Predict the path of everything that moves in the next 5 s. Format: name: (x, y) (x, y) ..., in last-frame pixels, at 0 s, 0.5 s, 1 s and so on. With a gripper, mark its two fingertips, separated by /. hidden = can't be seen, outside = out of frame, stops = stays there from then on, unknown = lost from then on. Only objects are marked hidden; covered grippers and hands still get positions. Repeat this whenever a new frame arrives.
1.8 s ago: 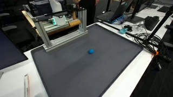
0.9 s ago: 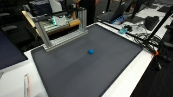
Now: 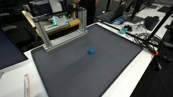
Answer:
gripper: outside (69, 1)/(79, 0) (70, 1)/(79, 1) (70, 5)/(80, 4) (70, 8)/(79, 7) (69, 9)/(78, 8) (68, 9)/(77, 8) (70, 9)/(76, 9) stops

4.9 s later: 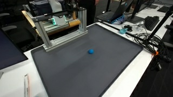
wooden roller: (74, 19) (75, 18) (78, 16) (85, 17) (93, 22) (95, 28) (94, 33) (94, 37) (93, 42) (93, 44) (93, 45)
gripper: (71, 9)/(75, 8) (71, 8)/(76, 8) (73, 3)/(78, 3) (80, 1)/(86, 1) (90, 7)/(95, 7) (92, 14)/(97, 13) (92, 19)/(96, 18) (92, 30)/(96, 28) (91, 34)/(95, 32) (91, 35)/(94, 33) (91, 36)/(95, 34)

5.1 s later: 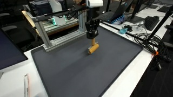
gripper: (91, 36)/(95, 34) (92, 38)/(95, 35) (92, 39)/(95, 36) (91, 39)/(95, 36) (91, 38)/(94, 36) (90, 39)/(94, 36) (89, 39)/(93, 36) stops

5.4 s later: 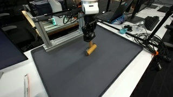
wooden roller: (91, 47) (90, 46) (89, 45) (89, 45) (89, 45) (88, 45) (87, 44) (82, 42) (76, 40) (74, 37) (80, 36)
blue dough: hidden (90, 51) (90, 51) (89, 51) (89, 51) (89, 51) (88, 50) (80, 46) (73, 41) (73, 43) (80, 42)
gripper: (88, 39)/(91, 36) (87, 38)/(91, 36) (86, 38)/(90, 35) (86, 38)/(90, 35) (86, 38)/(89, 35) (86, 38)/(89, 35) (85, 37)/(88, 35) (80, 36)/(83, 33) (76, 34)/(79, 31) (74, 31)/(77, 29) (79, 27)/(82, 25)

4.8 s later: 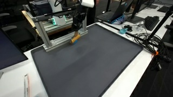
wooden roller: (76, 36) (87, 36) (93, 42) (96, 47) (98, 47) (99, 46) (98, 46) (93, 49) (88, 51) (89, 47) (90, 40)
blue dough: (75, 41) (87, 43) (93, 49) (96, 52) (96, 51) (97, 49) (97, 50) (93, 54) (87, 58) (86, 58) (86, 57)
gripper: (76, 28)/(79, 26) (86, 26)/(89, 24) (94, 32)/(96, 30) (96, 39)/(99, 36) (99, 38)/(101, 35) (101, 36)/(103, 34) (98, 37)/(101, 35) (92, 41)/(95, 38) (87, 42)/(91, 40) (90, 36)/(93, 35) (91, 25)/(93, 25)

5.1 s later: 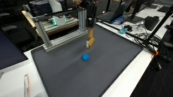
wooden roller: (90, 39) (88, 42) (86, 46) (85, 50) (86, 52) (86, 54) (86, 54) (86, 54) (87, 54) stops
gripper: (90, 25)/(92, 24) (87, 27)/(87, 26) (86, 30)/(86, 28) (86, 40)/(85, 37) (87, 43)/(86, 40) (87, 44)/(86, 41) (87, 45)/(86, 41) (88, 45)/(86, 41) (89, 45)/(87, 41) (90, 44)/(88, 41) (90, 44)/(88, 41)

